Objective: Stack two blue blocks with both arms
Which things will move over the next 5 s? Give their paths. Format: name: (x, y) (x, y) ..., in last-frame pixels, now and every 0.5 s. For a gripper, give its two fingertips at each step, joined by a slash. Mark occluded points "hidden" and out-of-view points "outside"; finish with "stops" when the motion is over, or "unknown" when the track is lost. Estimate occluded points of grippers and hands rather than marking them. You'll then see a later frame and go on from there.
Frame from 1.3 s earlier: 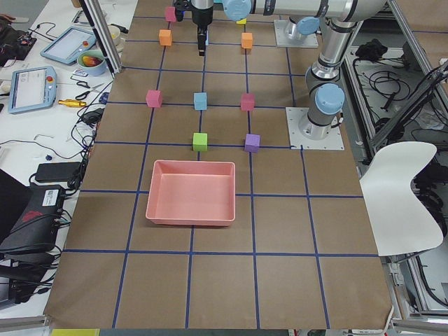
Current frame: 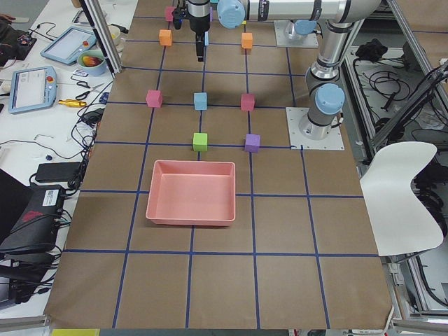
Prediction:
light blue block: (200, 101) (200, 101) (200, 101) (200, 101) (200, 101) (195, 97) (188, 86) (179, 71) (173, 60) stops
light blue block: (204, 39) hidden hidden hidden (175, 62) (175, 66) stops
left gripper: (204, 42)/(204, 36) (201, 41)/(201, 35) (198, 41)/(198, 34) (189, 49)/(189, 43) (178, 62)/(179, 55) (175, 69)/(175, 62) (175, 65)/(175, 58) (175, 54)/(176, 47) (178, 44)/(179, 37) (186, 34)/(187, 28) (195, 25)/(195, 20)
right gripper: (200, 61)/(200, 52) (200, 78)/(200, 69) (200, 95)/(200, 86) (200, 102)/(200, 93) (200, 106)/(200, 98) (195, 102)/(195, 94) (187, 91)/(188, 83) (179, 76)/(180, 69) (173, 66)/(174, 58) stops

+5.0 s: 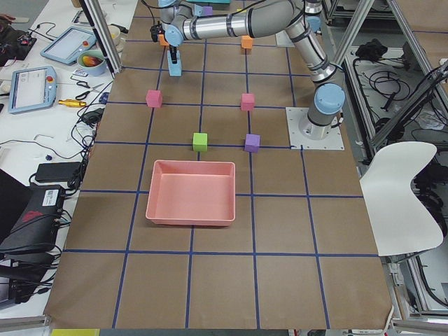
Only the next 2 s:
left gripper: (195, 25)/(195, 20) (201, 20)/(201, 14) (204, 18)/(204, 12) (206, 17)/(206, 11) (207, 16)/(207, 10)
right gripper: (174, 64)/(174, 55) (174, 59)/(174, 50) (184, 56)/(184, 48) (197, 54)/(197, 46) (206, 52)/(206, 44)

